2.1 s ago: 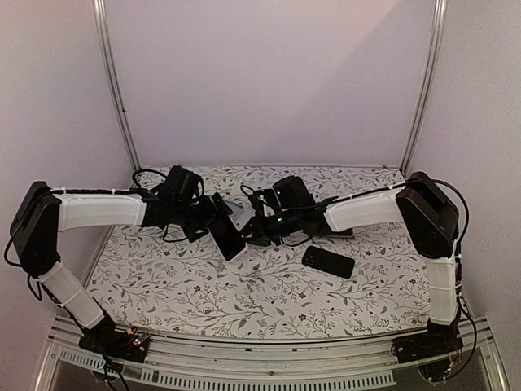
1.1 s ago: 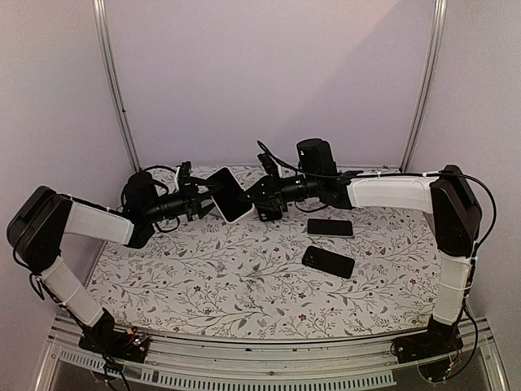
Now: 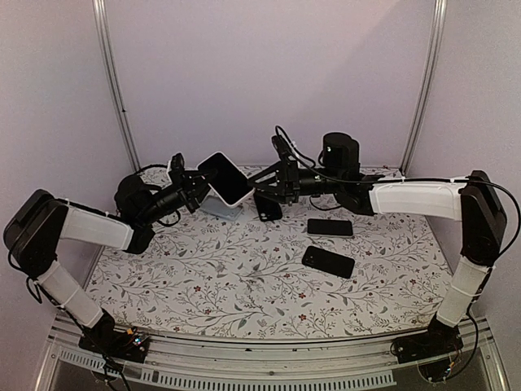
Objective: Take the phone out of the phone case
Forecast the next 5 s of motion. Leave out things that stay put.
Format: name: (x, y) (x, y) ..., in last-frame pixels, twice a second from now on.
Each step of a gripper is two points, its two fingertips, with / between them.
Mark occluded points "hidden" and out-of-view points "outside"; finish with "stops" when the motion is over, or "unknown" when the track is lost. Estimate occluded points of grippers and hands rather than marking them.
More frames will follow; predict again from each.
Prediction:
purple phone with black screen: (225, 179) (227, 167) (230, 158) (229, 146) (231, 146) (234, 152) (230, 149) (228, 147) (226, 143) stops
pink phone case: (225, 179) (227, 167) (230, 159) (229, 146) (231, 146) (234, 152) (230, 149) (228, 147) (226, 143) stops
robot's left gripper: (217, 174)/(216, 172) (219, 162)/(218, 160) (222, 155)/(220, 153) (221, 143)/(220, 142) (225, 141)/(223, 139) (223, 146)/(221, 144) (220, 145)/(219, 143) (218, 140)/(216, 139) (216, 138)/(214, 136) stops
robot's right gripper: (250, 183)/(252, 190) (252, 177)/(252, 179) (253, 170)/(253, 171) (251, 158)/(250, 159) (253, 158)/(250, 158) (254, 166)/(251, 167) (258, 162)/(257, 164) (256, 160)/(256, 161) (256, 161)/(256, 162) (257, 163)/(258, 165) (257, 165)/(258, 167)

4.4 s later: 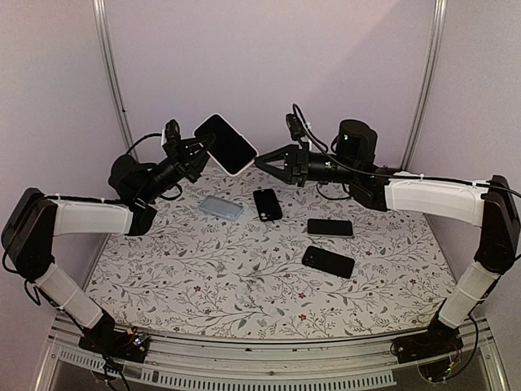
purple phone with black screen: (226, 144) (225, 144) (224, 143) (225, 141) (228, 139) (232, 139) (235, 142) (234, 152) (246, 167) (254, 184) (252, 187)
pink phone case: (226, 144) (225, 144) (224, 143) (225, 141) (228, 139) (232, 139) (235, 142) (234, 152) (246, 167) (254, 184) (253, 188)
robot's left gripper: (217, 139)/(216, 138) (215, 137)/(214, 136) (216, 138)/(215, 137) (215, 137)/(214, 135) (220, 133)/(220, 132) (228, 135)/(227, 133) (229, 135)/(229, 134) (238, 155)/(238, 148) (229, 173)/(238, 159) (231, 176)/(248, 168) (238, 190)/(264, 187)
robot's right gripper: (257, 163)/(258, 165) (257, 165)/(258, 167) (257, 166)/(258, 170) (255, 162)/(256, 166) (256, 160)/(257, 164) (252, 161)/(253, 166) (253, 162)/(253, 163) (249, 172)/(249, 174) (258, 183)/(259, 184) (266, 200)/(268, 201) (262, 200)/(265, 200)

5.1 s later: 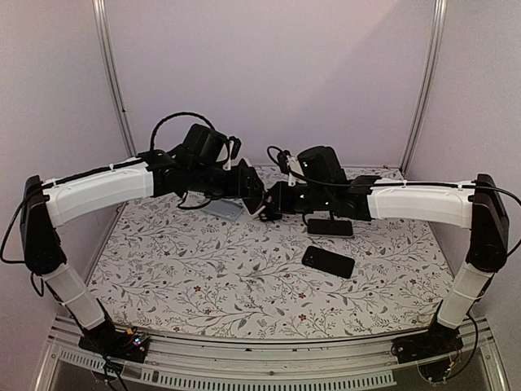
purple phone with black screen: (252, 187) (251, 190) (253, 203) (256, 210) (256, 212) (256, 212) (257, 215) (257, 218) (258, 223) stops
pink phone case: (252, 188) (252, 191) (254, 203) (257, 210) (256, 212) (256, 212) (258, 214) (258, 218) (259, 222) stops
robot's left gripper: (237, 190)/(263, 187) (242, 193)/(262, 189) (246, 202)/(261, 199) (242, 239)/(257, 237) (238, 227)/(254, 222) (246, 228)/(261, 221) (249, 225)/(263, 218) (250, 230)/(264, 223) (252, 234)/(264, 229) (251, 235)/(261, 230) (251, 234)/(259, 230)
robot's right gripper: (261, 201)/(263, 201) (260, 201)/(262, 202) (262, 210)/(265, 210) (267, 221)/(270, 221) (266, 224)/(269, 223) (265, 223)/(268, 223) (265, 224)/(268, 224) (267, 230)/(270, 230) stops

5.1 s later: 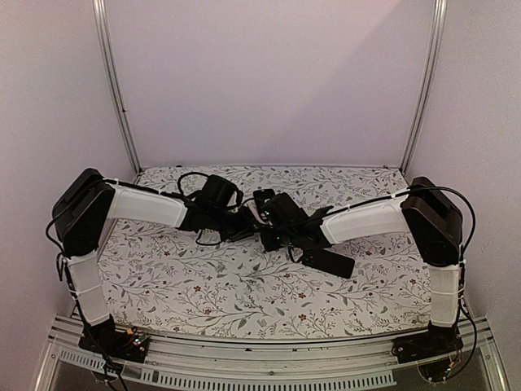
robot's left gripper: (251, 234)/(259, 230) (235, 250)/(244, 247) (244, 228)/(256, 222) (251, 231)/(263, 226) (255, 234)/(267, 228) (256, 238)/(266, 232) (257, 239)/(266, 233) (259, 238)/(266, 233) (257, 241)/(265, 236) (258, 241)/(266, 236) (256, 245)/(261, 242)

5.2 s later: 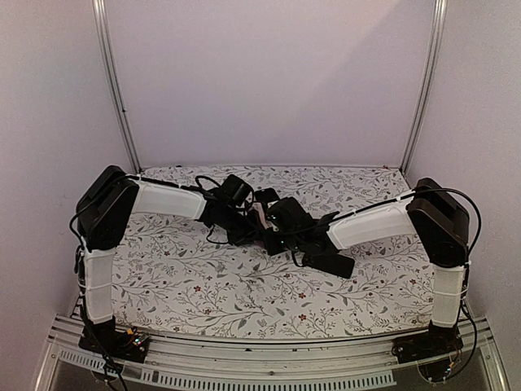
purple phone with black screen: (256, 230) (243, 229) (229, 225) (214, 225) (207, 229) (209, 232) (222, 236) (251, 243) (279, 251) (304, 277) (314, 289)
pink phone case: (265, 225) (264, 214) (283, 200) (320, 198) (317, 206) (279, 219) (264, 228) hidden hidden (261, 236) (261, 236)
robot's left gripper: (259, 241)/(260, 240) (247, 243)/(248, 242) (230, 235)/(231, 235) (210, 237)/(212, 237) (207, 243)/(209, 243) (209, 246)/(211, 246) (212, 246)/(214, 247) (229, 250)/(231, 250) (263, 267)/(264, 268) (294, 277)/(295, 279) (303, 281)/(303, 286)
robot's right gripper: (266, 238)/(269, 237) (272, 227)/(275, 226) (289, 201)/(292, 201) (343, 213)/(345, 214) (334, 211)/(335, 212) (290, 227)/(292, 228) (271, 233)/(277, 238) (275, 219)/(295, 228) (328, 186)/(348, 200) (348, 179)/(366, 195) (348, 182)/(366, 198)

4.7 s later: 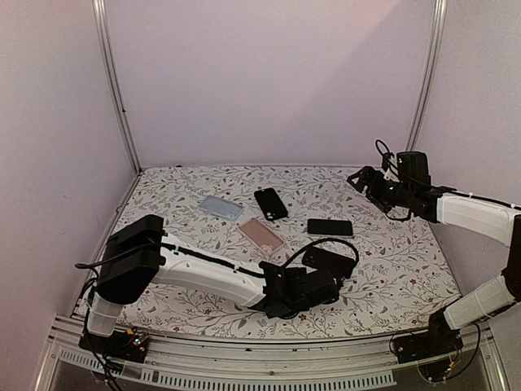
robot's left gripper: (299, 280)/(300, 281) (301, 284)/(301, 289) (303, 282)/(304, 291) (298, 283)/(301, 293) (265, 233)/(289, 263) (209, 209)/(240, 222) (149, 210)/(177, 204) (128, 219)/(154, 213) (105, 211)/(133, 204) (104, 212)/(132, 206) (113, 200)/(141, 198)
robot's right gripper: (348, 179)/(366, 195) (348, 186)/(367, 202) (349, 185)/(367, 201) (348, 186)/(366, 202) (351, 186)/(373, 201) (372, 190)/(398, 199) (400, 194)/(427, 203) (402, 202)/(430, 208) (399, 200)/(427, 203) stops

